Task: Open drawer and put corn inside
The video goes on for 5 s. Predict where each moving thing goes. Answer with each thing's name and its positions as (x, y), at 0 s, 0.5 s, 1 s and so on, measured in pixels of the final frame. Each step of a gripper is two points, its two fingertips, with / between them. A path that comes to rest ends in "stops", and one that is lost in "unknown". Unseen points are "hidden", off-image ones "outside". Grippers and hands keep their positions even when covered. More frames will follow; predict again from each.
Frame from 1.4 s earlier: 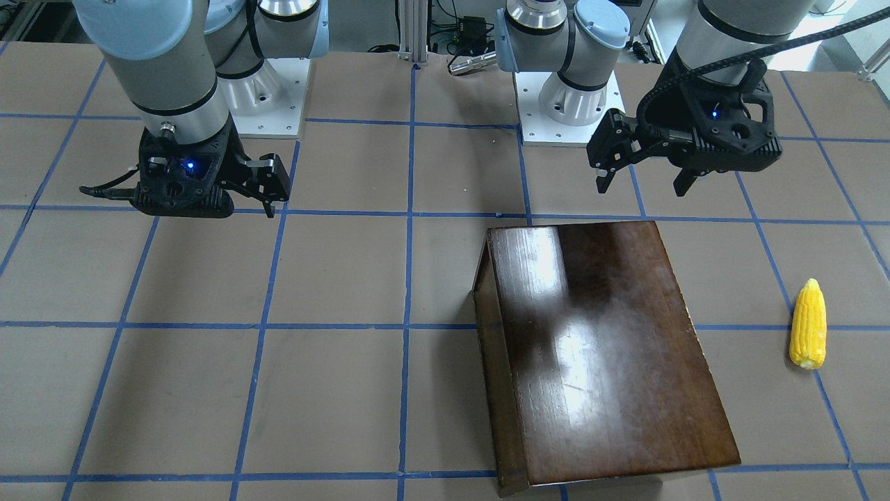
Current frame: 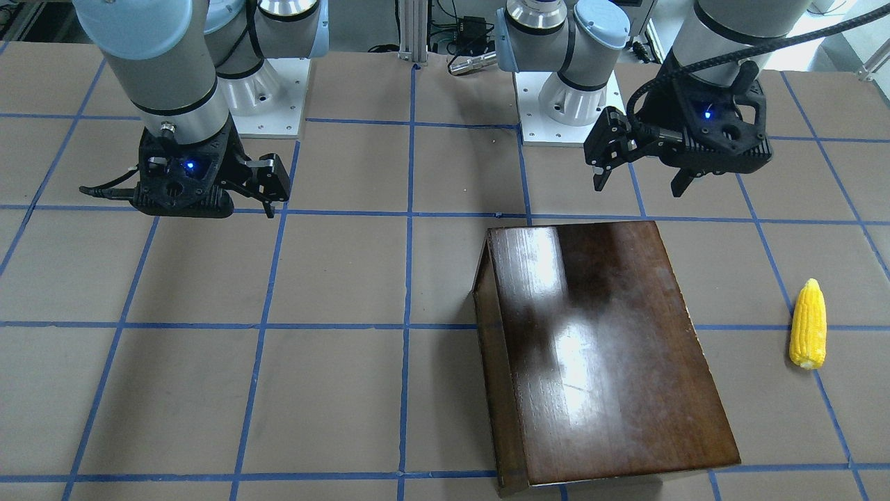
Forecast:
robot's left gripper: (669, 193)/(599, 187) (672, 191)/(602, 186) (675, 193)/(606, 188) (718, 207)/(652, 205) (767, 230)/(708, 227) (769, 266)/(720, 260) (757, 303)/(715, 296) (744, 321)/(705, 315) (735, 329)/(698, 324) (730, 337)/(693, 333) (724, 339)/(688, 334)

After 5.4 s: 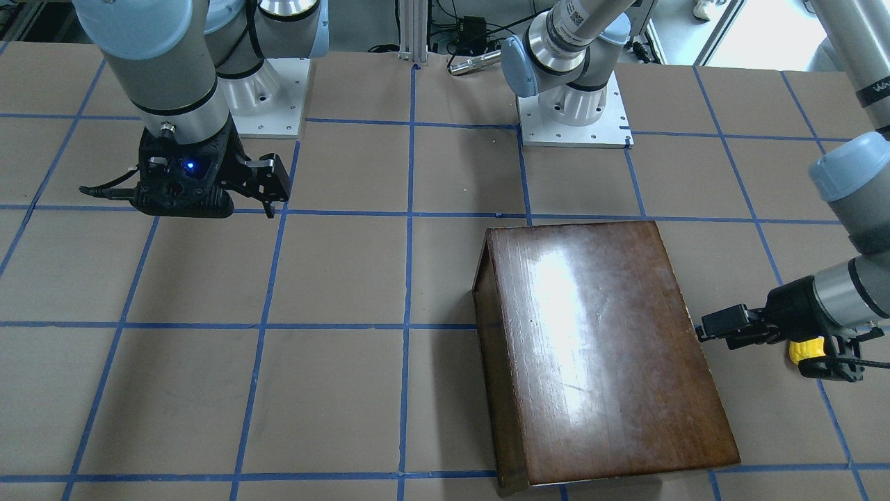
wooden drawer with pale interior: hidden hidden hidden hidden hidden hidden (619, 342) (627, 342) (637, 341) (648, 341) (660, 340)
robot's left gripper: (723, 343)/(687, 339) (720, 347)/(684, 343) (715, 346)/(680, 342) (712, 345)/(676, 342) (714, 345)/(677, 342) (721, 345)/(684, 341) (732, 343)/(693, 341) (744, 342)/(703, 340) (757, 338)/(717, 339) (767, 335)/(729, 337) (779, 332)/(742, 334)

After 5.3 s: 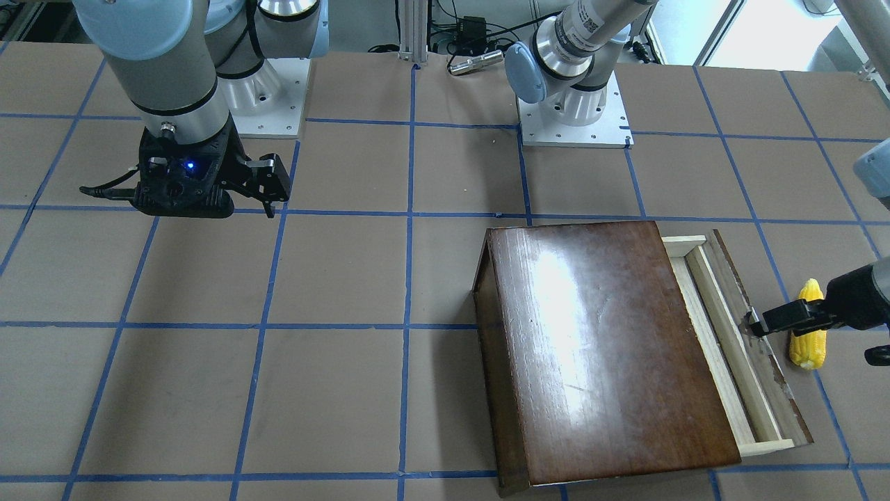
robot's left gripper: (789, 331)/(751, 333) (795, 330)/(756, 331) (799, 328)/(761, 330) (809, 325)/(770, 328) (840, 310)/(792, 306) (871, 313)/(817, 304) (867, 320)/(815, 310) (851, 327)/(802, 316) (839, 334)/(790, 319) (832, 338)/(784, 321) (828, 341)/(786, 327)

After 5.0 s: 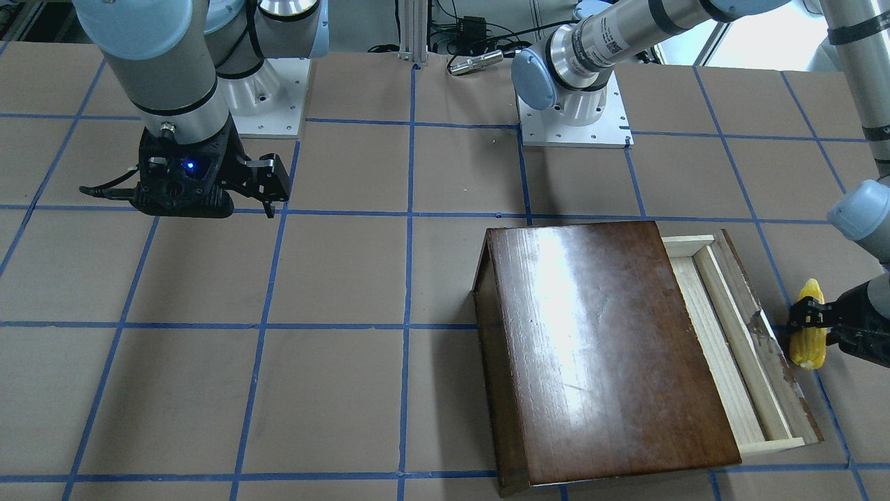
yellow corn cob: (808, 324) (817, 325) (824, 322) (825, 314) (826, 305) (798, 306) (754, 313) (736, 323) (726, 335) (724, 342) (722, 348)
robot's left gripper: (826, 341)/(787, 327) (815, 339)/(795, 332) (834, 337)/(819, 333) (863, 319)/(847, 317) (851, 309)/(835, 309) (784, 328)/(768, 331) (750, 329)/(735, 331) (737, 332)/(722, 333) (755, 327)/(716, 331) (771, 314)/(719, 318) (743, 271)/(683, 275)

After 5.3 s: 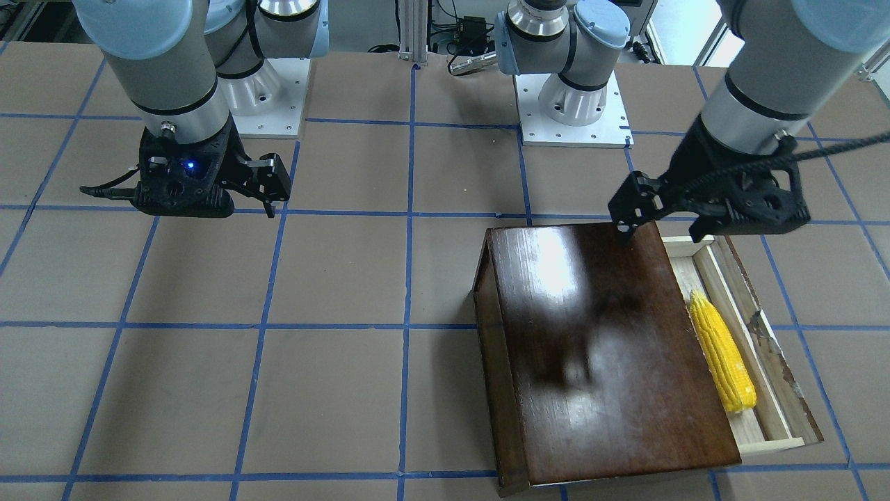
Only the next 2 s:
robot's left gripper: (687, 239)/(621, 241) (637, 198)/(567, 197) (641, 178)/(571, 175) (647, 174)/(576, 170) (650, 175)/(579, 171)

